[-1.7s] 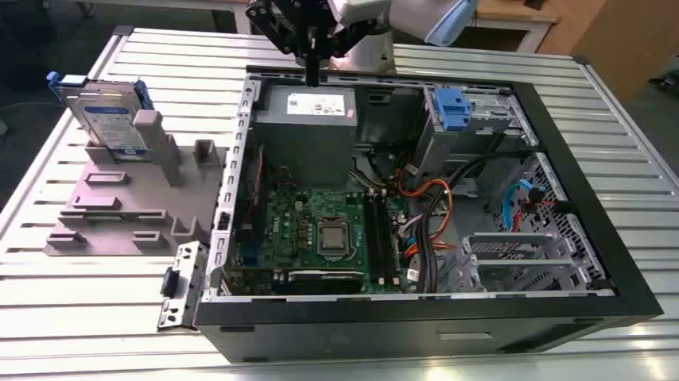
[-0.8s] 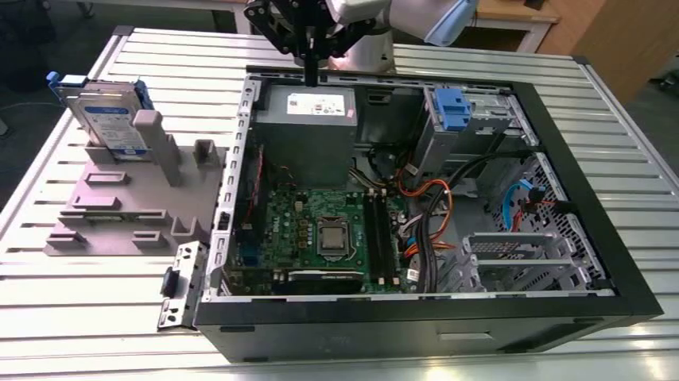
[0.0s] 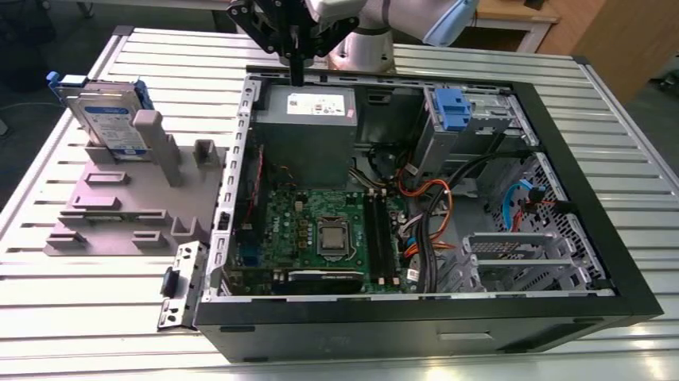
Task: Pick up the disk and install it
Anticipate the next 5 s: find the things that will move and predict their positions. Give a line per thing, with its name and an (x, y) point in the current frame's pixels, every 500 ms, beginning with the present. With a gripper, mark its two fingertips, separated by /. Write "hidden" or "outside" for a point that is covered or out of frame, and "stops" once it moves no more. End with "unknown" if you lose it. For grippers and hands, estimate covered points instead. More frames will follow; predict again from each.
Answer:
gripper: (304, 83)/(303, 83) (299, 83)/(298, 83) (298, 83)/(297, 83) (287, 83)/(286, 83) (278, 83)/(277, 83) (272, 83)/(272, 83) (270, 83)/(269, 83) (269, 83)/(269, 83) (261, 83)/(260, 83) (253, 83)/(252, 83) (237, 83)/(236, 83)

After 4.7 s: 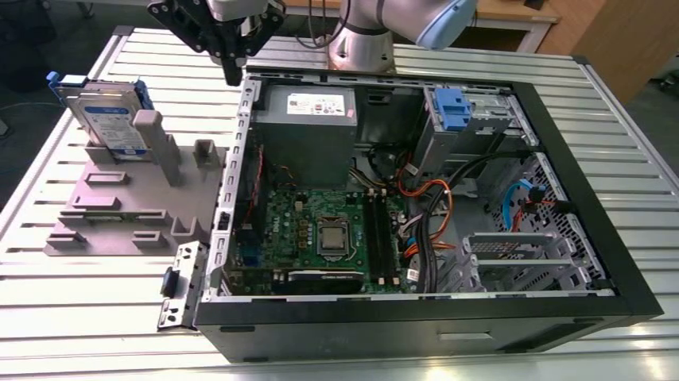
gripper: (237, 83)/(237, 83) (235, 83)/(234, 83) (233, 83)/(232, 83) (231, 83)/(230, 83) (227, 82)/(226, 82) (224, 82)/(223, 82) (222, 82)/(222, 82) stops

